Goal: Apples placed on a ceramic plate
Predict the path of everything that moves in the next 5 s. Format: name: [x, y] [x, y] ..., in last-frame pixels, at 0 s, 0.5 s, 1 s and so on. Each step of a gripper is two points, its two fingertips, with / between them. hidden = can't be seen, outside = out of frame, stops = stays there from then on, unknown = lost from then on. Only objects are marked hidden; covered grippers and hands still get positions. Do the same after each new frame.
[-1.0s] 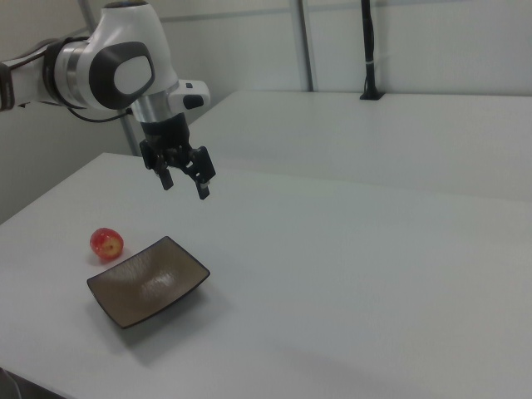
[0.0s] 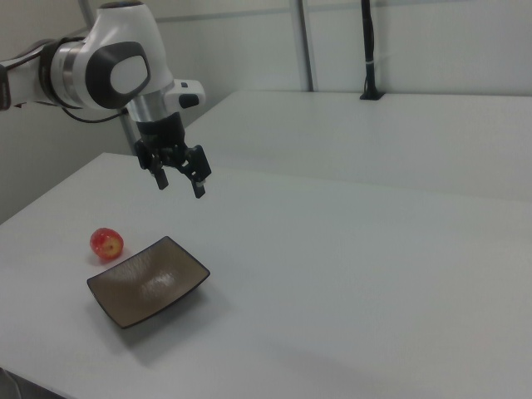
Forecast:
red apple: [106, 244] [106, 244] [106, 244] [106, 244] [106, 244] [106, 244] [106, 244] [107, 243] [108, 243] [109, 234] [111, 213]
gripper: [201, 196]/[167, 188] [175, 185]/[138, 185] [153, 177]/[113, 187] [138, 187]/[103, 205] [132, 193]/[100, 214] [121, 204]/[90, 225] [116, 217]/[86, 237] [118, 226]/[89, 247] [121, 231]/[96, 250] [120, 233]/[100, 248] [124, 204]/[104, 220]

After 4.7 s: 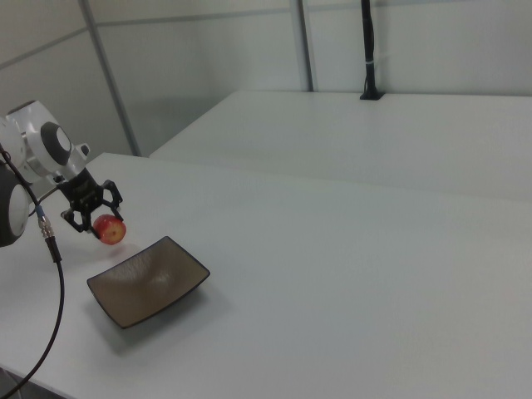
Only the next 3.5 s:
red apple: [109, 229] [112, 198] [122, 219] [130, 239] [137, 258] [143, 277] stops
gripper: [121, 223]/[101, 238] [124, 190]/[103, 206] [125, 199]/[103, 215] [148, 232]/[124, 249] [154, 249]/[122, 270] [153, 234]/[116, 254] [176, 211]/[142, 217] [220, 201]/[189, 192]

